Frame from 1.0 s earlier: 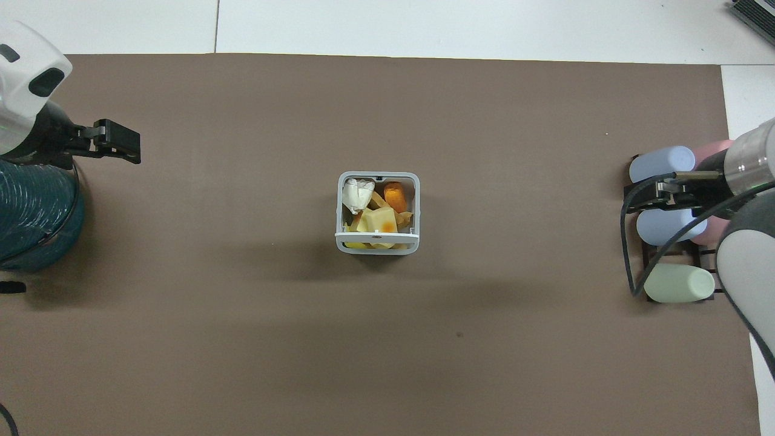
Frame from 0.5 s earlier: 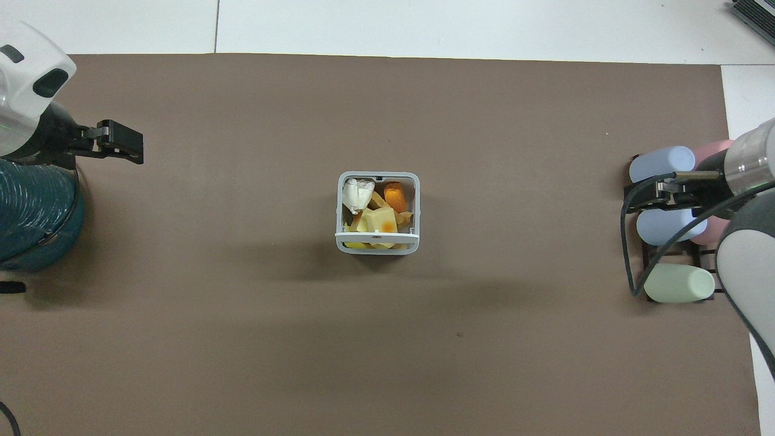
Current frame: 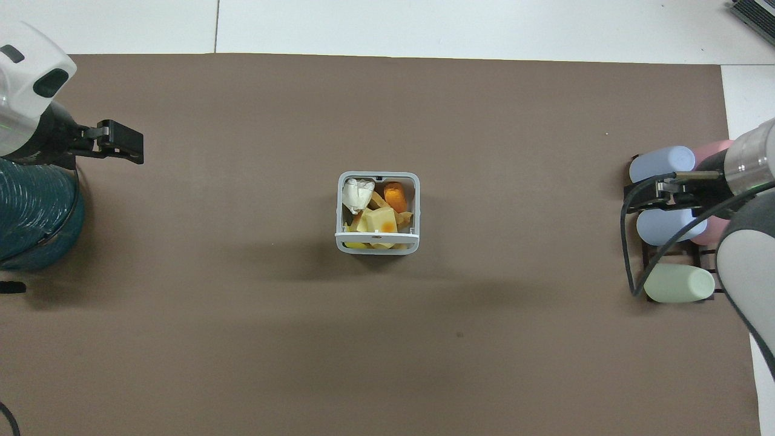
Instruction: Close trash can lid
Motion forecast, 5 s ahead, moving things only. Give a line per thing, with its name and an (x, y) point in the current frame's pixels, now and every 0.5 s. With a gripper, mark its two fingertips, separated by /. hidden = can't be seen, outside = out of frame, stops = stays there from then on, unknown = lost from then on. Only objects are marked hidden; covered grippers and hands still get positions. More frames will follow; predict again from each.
left gripper: (142, 145)/(142, 154) (140, 144)/(140, 153) (141, 144)/(141, 153) (144, 146)/(144, 155) (153, 152)/(153, 160) (189, 164)/(189, 173) (251, 201)/(251, 209) (331, 246)/(331, 253) (385, 269)/(385, 276) (405, 267)/(405, 275) (413, 256)/(413, 264)

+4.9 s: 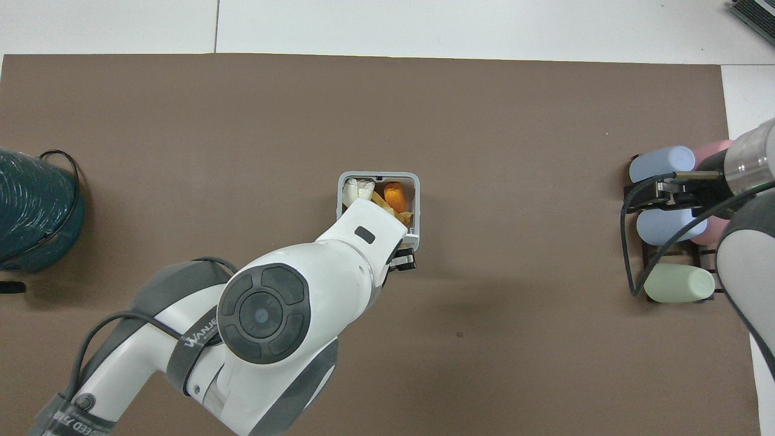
white trash can lid: (378, 240) (378, 240) (378, 236) (378, 223) (378, 218) stops
left gripper: (413, 258)/(413, 265) (417, 246)/(417, 254) (411, 234)/(411, 242) (400, 208)/(403, 215) (398, 194)/(401, 202) (397, 175)/(400, 183) (398, 173)/(401, 180) (390, 162)/(393, 170) (319, 132)/(320, 140) (207, 132)/(208, 140) (138, 137)/(139, 145)

